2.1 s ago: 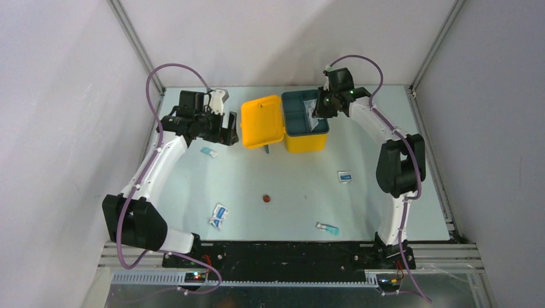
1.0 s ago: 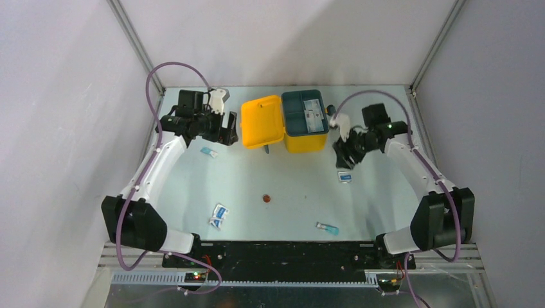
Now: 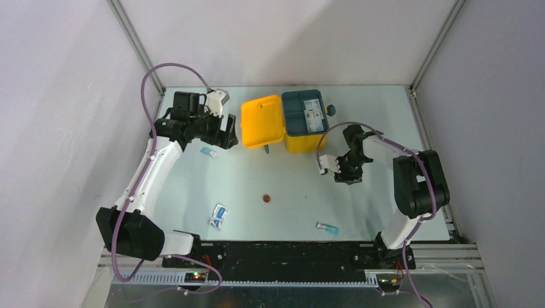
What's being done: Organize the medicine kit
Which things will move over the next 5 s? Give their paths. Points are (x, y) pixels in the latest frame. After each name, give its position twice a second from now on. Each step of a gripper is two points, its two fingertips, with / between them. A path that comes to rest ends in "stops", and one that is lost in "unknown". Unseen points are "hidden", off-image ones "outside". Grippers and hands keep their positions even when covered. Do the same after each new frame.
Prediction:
robot's left gripper: (218, 134)/(237, 141) (218, 134)/(237, 141) (220, 135)/(239, 142) (220, 134)/(239, 141) (219, 133)/(238, 141) (216, 137)/(235, 144) (211, 200)/(216, 218) (215, 204)/(220, 217) (216, 206)/(217, 207) (219, 195)/(219, 195) (210, 198)/(219, 207)
robot's right gripper: (348, 184)/(345, 173) (347, 179)/(347, 179) (334, 162)/(334, 162) (303, 132)/(303, 132) (298, 127)/(298, 127) (298, 130)/(299, 123) (311, 138)/(316, 126) stops

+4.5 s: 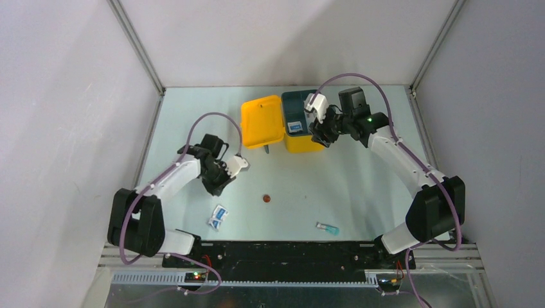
double blue and white sachet: (218, 217) (218, 218) (218, 218) (221, 210) (240, 163) (276, 113) (295, 114) (295, 123) stops
robot's left gripper: (220, 195)/(220, 195) (209, 199)/(219, 207) (208, 213)/(216, 219) (212, 216)/(212, 216) (232, 166)/(232, 166) (271, 105)/(271, 105) (293, 114)/(293, 114) (293, 126)/(293, 126) (290, 123)/(293, 124) (274, 103)/(283, 105) (238, 114)/(253, 117)
robot's right gripper: (312, 139)/(318, 128) (313, 139)/(318, 128) (313, 140)/(318, 129) (312, 140)/(318, 129) (313, 140)/(319, 129) (324, 126)/(332, 118) (333, 122)/(343, 116) (332, 122)/(341, 116) (331, 122)/(340, 116) (325, 140)/(332, 129) (329, 224)/(327, 207)

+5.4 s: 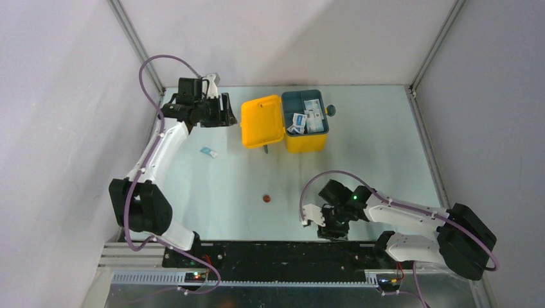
long teal and white packet: hidden hidden (322, 224) (322, 205) (307, 137) (294, 103) (290, 107) stops
small teal and white packet: (209, 152) (209, 152) (209, 152) (209, 152) (209, 152) (209, 152) (209, 152) (209, 152) (211, 149) (213, 137) (256, 100)
robot's left gripper: (221, 122)/(236, 121) (221, 118)/(236, 117) (224, 119)/(238, 119) (220, 118)/(234, 117) (212, 120)/(227, 122) (200, 139)/(220, 140) (192, 155)/(211, 149) (200, 154)/(212, 147) (207, 148)/(210, 146) (209, 135)/(209, 135) (265, 86)/(265, 86)
robot's right gripper: (332, 241)/(330, 227) (327, 234)/(328, 220) (321, 227)/(324, 217) (320, 210)/(321, 209) (303, 128)/(303, 128) (293, 99)/(293, 99) (291, 96)/(299, 94) (312, 97)/(320, 94) (315, 105)/(324, 101) (320, 105)/(329, 100) (328, 107)/(338, 104)

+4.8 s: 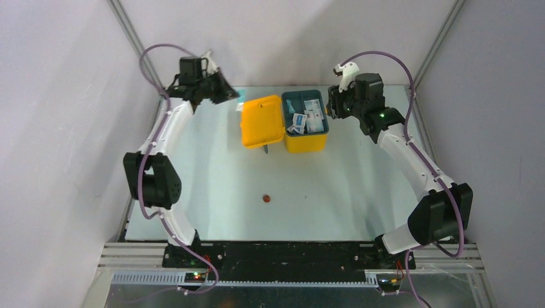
small teal and white packet: (241, 100) (288, 100) (289, 105) (290, 105) (290, 105) (290, 105) (290, 105) (290, 105) hidden hidden hidden
small round red tin: (267, 198) (267, 198) (267, 198) (267, 198) (267, 198) (267, 198) hidden hidden hidden (253, 149) hidden
robot's left gripper: (240, 95)/(240, 95) (288, 94)/(288, 94) (287, 98)/(288, 98) (278, 98)/(289, 94) (230, 97)/(241, 94) (214, 132)/(225, 127) (199, 134)/(211, 129) (199, 135)/(211, 130) (201, 137)/(212, 131) (204, 140)/(214, 135) (204, 136)/(216, 128)
robot's right gripper: (327, 106)/(337, 102) (330, 114)/(340, 110) (333, 116)/(342, 112) (322, 124)/(334, 116) (289, 159)/(293, 145) (280, 201)/(273, 188) (271, 208)/(265, 196) (266, 204)/(263, 196) (267, 199)/(266, 194) (268, 133)/(269, 128) (275, 128)/(279, 119)

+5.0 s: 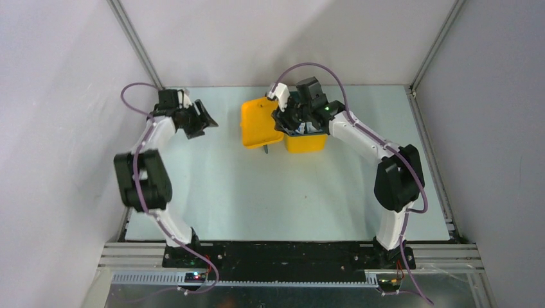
robot's left gripper: (205, 133)/(217, 125) (227, 99)/(237, 90) (233, 110)/(239, 99) (229, 123)/(239, 114) (234, 124)/(244, 120) (247, 126)/(253, 125) (248, 119)/(256, 117) (246, 102)/(255, 100) (264, 92)/(272, 93) (282, 98)/(290, 101) (279, 111)/(285, 112)
robot's right gripper: (276, 128)/(281, 119) (290, 139)/(296, 130) (301, 117)/(309, 108) (335, 102)/(348, 101) (329, 113)/(337, 115) (327, 115)/(334, 118) (323, 114)/(331, 118) (314, 116)/(321, 120) (300, 119)/(306, 124) (325, 111)/(331, 118) (320, 116)/(323, 122)

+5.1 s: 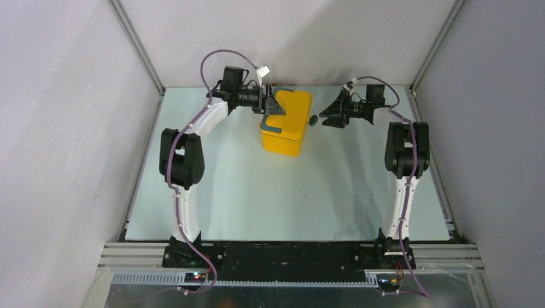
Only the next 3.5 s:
robot's left gripper: (280, 113)/(286, 114) (281, 113)/(288, 115) (281, 113)/(288, 115) (282, 113)/(289, 115) (282, 112)/(289, 115) (281, 111)/(289, 114) (268, 91)/(281, 98) (190, 66)/(215, 69)
robot's right gripper: (319, 115)/(322, 123) (304, 113)/(305, 120) (311, 111)/(312, 119) (310, 118)/(311, 123) (310, 121)/(311, 123) (307, 121)/(308, 123) (328, 113)/(338, 121) (371, 74)/(394, 80)

